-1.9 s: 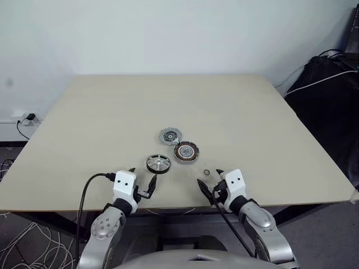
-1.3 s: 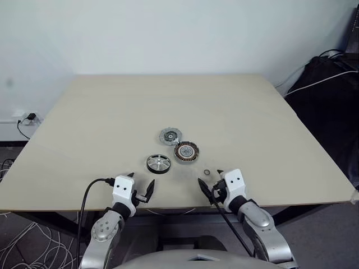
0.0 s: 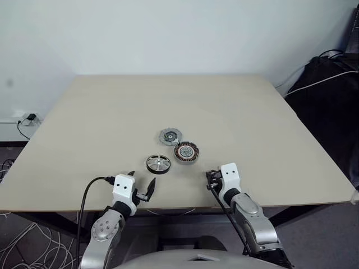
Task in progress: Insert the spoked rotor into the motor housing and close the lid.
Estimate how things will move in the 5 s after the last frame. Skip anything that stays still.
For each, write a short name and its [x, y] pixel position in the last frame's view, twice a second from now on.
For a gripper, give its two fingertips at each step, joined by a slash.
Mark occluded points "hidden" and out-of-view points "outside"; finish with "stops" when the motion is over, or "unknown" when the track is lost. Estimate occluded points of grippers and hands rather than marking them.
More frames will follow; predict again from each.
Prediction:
small metal ring: [207, 172] [193, 152] [183, 147] [183, 149] [183, 150] [183, 149] hidden hidden [185, 151] hidden hidden
right gripper: [206, 173]/[210, 171] [192, 153]/[196, 150] [182, 148]/[185, 146] [182, 150]/[186, 148] [182, 151]/[186, 149] [180, 149]/[185, 146] [177, 149]/[183, 145] [177, 151]/[183, 147] [182, 150]/[187, 146] stops

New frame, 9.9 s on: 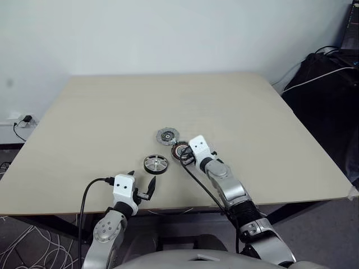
right gripper: [185, 150]/[187, 148] [183, 150]/[186, 148] [183, 148]/[186, 146] [182, 149]/[184, 147] [180, 149]/[183, 147] [179, 146]/[182, 144] [180, 147]/[182, 145] stops

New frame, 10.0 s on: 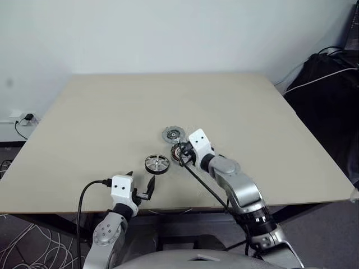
spoked rotor: [157, 164] [158, 164] [158, 164] [158, 164] [163, 161] [162, 148] [168, 146] [180, 146] [200, 133] [196, 132] [193, 136]
left gripper: [132, 171]/[154, 175] [137, 171]/[153, 166] [145, 167]/[151, 162] [152, 160]/[155, 157] [156, 163]/[159, 161] [155, 151]/[157, 149] [160, 148]/[162, 146] [172, 148]/[174, 146] [191, 134]/[194, 132] [187, 133]/[190, 131] [185, 137]/[188, 134]
right gripper: [182, 146]/[185, 144] [187, 164]/[190, 162] [195, 162]/[197, 160] [195, 162]/[197, 160] [195, 162]/[197, 160] [196, 162]/[198, 161] [197, 163]/[199, 161] [199, 163]/[201, 161] stops

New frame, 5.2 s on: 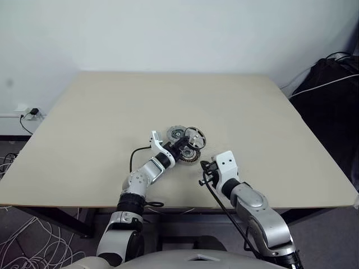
spoked rotor: [195, 138] [193, 143] [191, 145] [191, 147] [191, 148] [190, 148] [189, 148] [185, 152] stops
left gripper: [186, 138]/[189, 136] [185, 142]/[188, 141] [183, 145]/[186, 143] [174, 152]/[182, 150] [165, 159]/[177, 156] [153, 156]/[157, 156] [160, 163]/[162, 163] stops
right gripper: [200, 162]/[203, 160] [201, 161]/[203, 160] [201, 161]/[204, 159] [201, 160]/[204, 158] [201, 159]/[204, 157] [196, 149]/[199, 147] [188, 145]/[191, 143] [182, 152]/[184, 149] [183, 145]/[185, 143] [183, 151]/[186, 149] [190, 155]/[192, 153]

